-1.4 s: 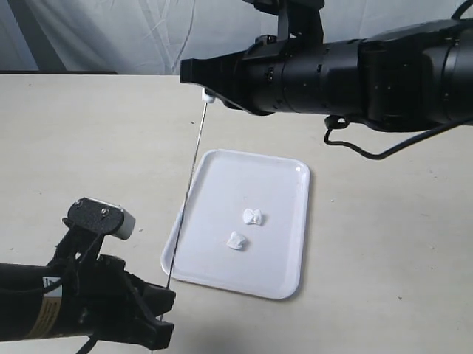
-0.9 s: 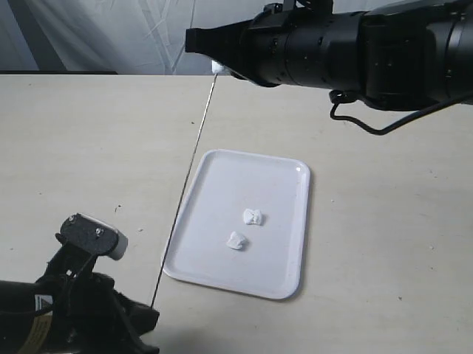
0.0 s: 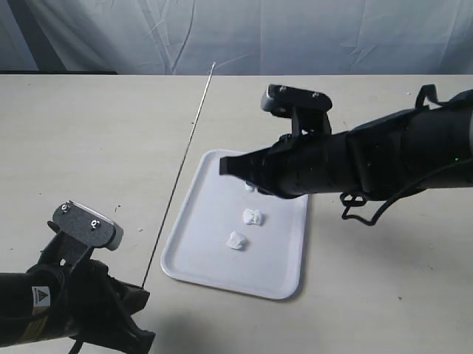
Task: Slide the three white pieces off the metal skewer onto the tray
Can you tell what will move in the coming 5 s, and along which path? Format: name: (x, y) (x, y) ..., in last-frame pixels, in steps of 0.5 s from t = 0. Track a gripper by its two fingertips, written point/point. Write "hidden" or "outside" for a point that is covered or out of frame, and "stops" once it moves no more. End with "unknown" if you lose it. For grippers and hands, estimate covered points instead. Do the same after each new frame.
metal skewer: (173, 193) (184, 185) (196, 199) (204, 212) (213, 225) (208, 228) stops
soft white piece: (250, 185) (239, 221) (238, 224) (240, 222) (243, 219) stops
soft white piece: (253, 217) (254, 215) (257, 212) (259, 209) (262, 207) stops
white tray: (239, 223) (239, 223) (242, 221) (244, 219) (247, 216) stops
robot's left gripper: (144, 297)/(145, 298) (145, 282)/(146, 283) (160, 280)/(161, 281) (192, 282)/(193, 283) (187, 283)/(196, 289) (169, 264)/(178, 271) (42, 117)/(55, 125) outside outside outside outside
robot's right gripper: (246, 177)/(248, 177) (216, 195)/(244, 198) (209, 120)/(241, 125) (231, 57)/(266, 64) outside outside outside outside outside outside outside

